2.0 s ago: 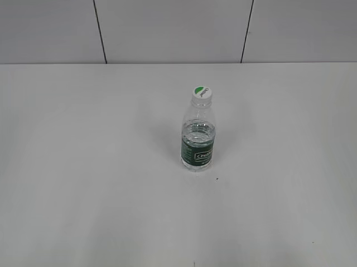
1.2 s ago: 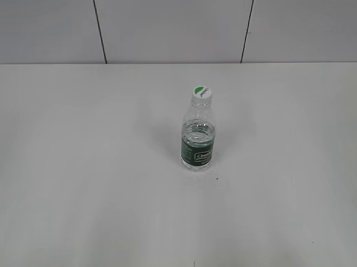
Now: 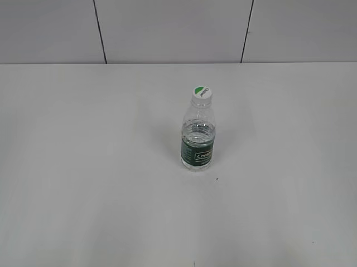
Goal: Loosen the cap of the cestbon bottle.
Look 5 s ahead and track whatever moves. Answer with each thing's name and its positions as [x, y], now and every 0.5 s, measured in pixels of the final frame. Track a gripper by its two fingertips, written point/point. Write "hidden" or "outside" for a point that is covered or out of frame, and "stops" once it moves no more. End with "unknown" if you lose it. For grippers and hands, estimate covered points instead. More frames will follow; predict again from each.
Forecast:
robot's left gripper: outside outside outside outside outside [10, 60]/[42, 68] [87, 96]/[108, 109] [124, 105]/[139, 122] [142, 115]/[153, 131] [167, 126]/[176, 144] [184, 134]/[192, 154]
robot's right gripper: outside outside outside outside outside outside outside outside outside [292, 20]/[320, 16] [247, 33]/[274, 28]

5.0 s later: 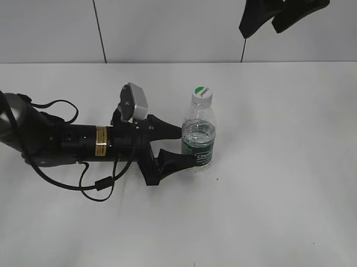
robot's left gripper: [185, 136]/[193, 156] [199, 134]/[208, 154] [202, 141]/[211, 159] stops
robot's right gripper: [246, 33]/[273, 28] [241, 30]/[267, 25] [237, 30]/[263, 26] [225, 36]/[251, 32] [202, 57]/[228, 48] [194, 97]/[217, 85] [194, 102]/[217, 90] [191, 107]/[214, 95] [189, 99]/[213, 87] [190, 101]/[210, 91] [195, 100]/[205, 92]

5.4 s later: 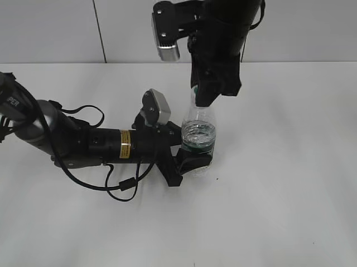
white and green bottle cap: [201, 93] [202, 91] [202, 90] [202, 88] [203, 84] [221, 68] [246, 62] [264, 78] [279, 107] [279, 133] [273, 143]
robot's right gripper: [202, 103]/[197, 90] [208, 100]/[194, 89] [209, 98]/[192, 91] [204, 90]/[186, 84] [209, 88]/[191, 82] [212, 83]/[199, 70] [239, 71]/[240, 57] [281, 62]/[292, 56] [275, 108]/[288, 105] [269, 140]/[283, 139] [263, 146]/[277, 143]

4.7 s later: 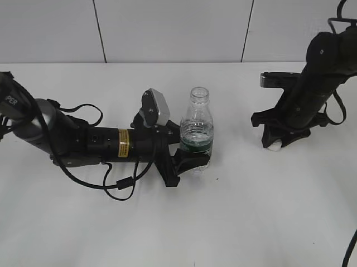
robot's left gripper: [201, 142]/[208, 158] [201, 142]/[208, 158] [190, 140]/[199, 161] [162, 136]/[171, 157] [118, 95]/[134, 112] [43, 67]/[72, 80] outside/[11, 116] outside outside outside outside
robot's right gripper: [265, 146]/[278, 145] [258, 147]/[281, 142] [258, 148]/[282, 144] [258, 148]/[282, 144] [265, 109]/[290, 104] [294, 40]/[324, 30] [352, 24]/outside outside outside outside outside

